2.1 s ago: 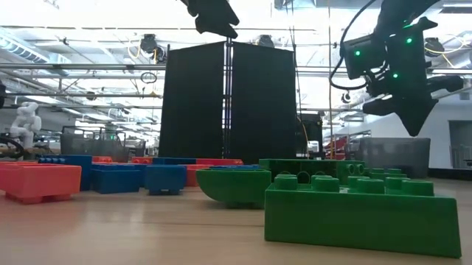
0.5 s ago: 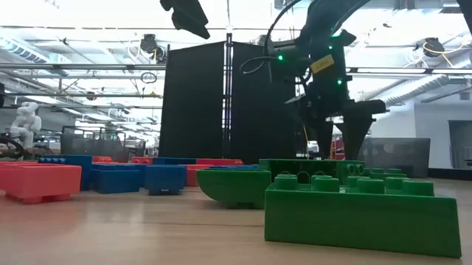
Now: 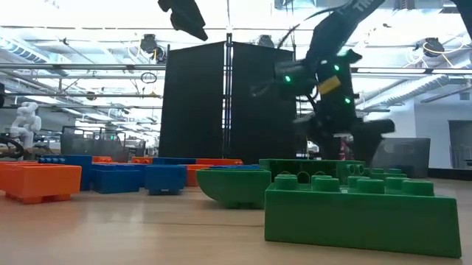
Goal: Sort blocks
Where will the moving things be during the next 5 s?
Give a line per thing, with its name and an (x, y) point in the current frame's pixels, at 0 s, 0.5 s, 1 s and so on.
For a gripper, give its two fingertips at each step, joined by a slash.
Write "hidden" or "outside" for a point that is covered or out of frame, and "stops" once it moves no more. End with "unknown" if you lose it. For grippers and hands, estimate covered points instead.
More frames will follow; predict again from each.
green block: hidden hidden (309, 106) (288, 21) (284, 1) hidden hidden hidden hidden hidden hidden
robot's left gripper: (208, 31)/(206, 17) (208, 33)/(207, 20) (212, 31)/(212, 19) outside outside (264, 3)/outside (260, 11)/outside (259, 12)/outside (240, 40)/(245, 26) (265, 106)/(277, 95) (285, 136)/(291, 135)
robot's right gripper: (364, 179)/(339, 173) (353, 182)/(346, 179) (298, 103)/(298, 104) (283, 27)/(285, 33) outside/(276, 5) (357, 3)/(354, 17) outside outside outside outside outside

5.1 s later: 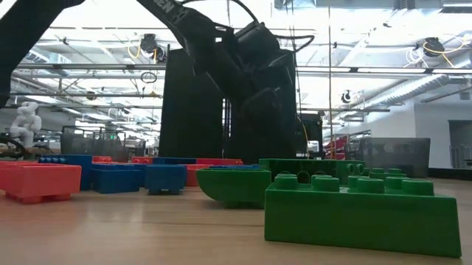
green block: hidden hidden hidden (298, 95) (301, 35) hidden hidden hidden hidden hidden hidden
robot's left gripper: (286, 140)/(291, 140) (283, 165)/(287, 168) (291, 153)/(293, 154) (312, 98)/(314, 93) outside outside outside outside outside outside (291, 20)/(296, 15)
robot's right gripper: outside outside outside outside outside/(377, 4) outside outside/(336, 3) outside/(328, 14) outside/(315, 6) outside/(314, 4) (341, 26)/(346, 33)

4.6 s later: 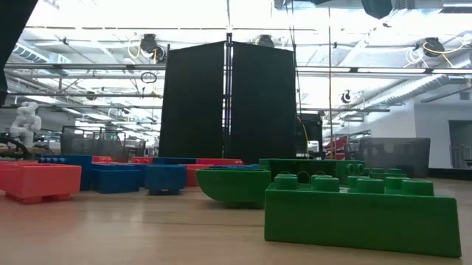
robot's left gripper: outside (285, 27)/(288, 22) (282, 31)/(283, 26) (285, 30)/(287, 20) (296, 54)/(295, 40) (342, 121)/(328, 121) (345, 141)/(339, 146) (350, 145)/(344, 148) (349, 153)/(346, 155) (346, 124)/(345, 125) (326, 2)/outside
robot's right gripper: outside/(314, 4) (366, 28)/(372, 35) outside outside outside outside outside outside outside outside outside

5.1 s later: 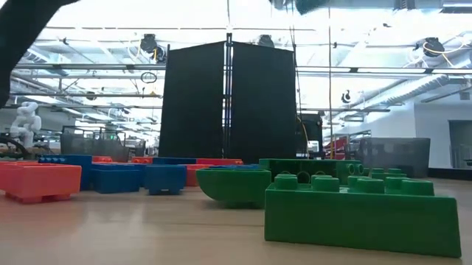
robot's left gripper: outside outside outside outside outside outside outside outside outside (205, 23)/(199, 7) (233, 74)/(237, 62)

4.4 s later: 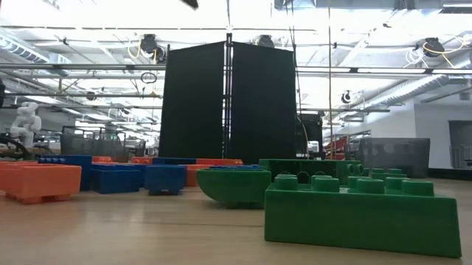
green block: hidden hidden hidden hidden hidden hidden hidden hidden hidden (286, 97) (283, 22)
robot's left gripper: (199, 5)/outside (237, 67)/(238, 55) (226, 81)/(237, 74) (229, 130)/(242, 120) (263, 117)/(270, 115) (256, 141)/(279, 136) (249, 156)/(274, 152) (247, 170)/(273, 167) (250, 179)/(261, 178) (281, 102)/(290, 96) (278, 11)/(283, 0)
robot's right gripper: outside outside outside outside outside outside outside outside outside (466, 10)/(471, 25) outside

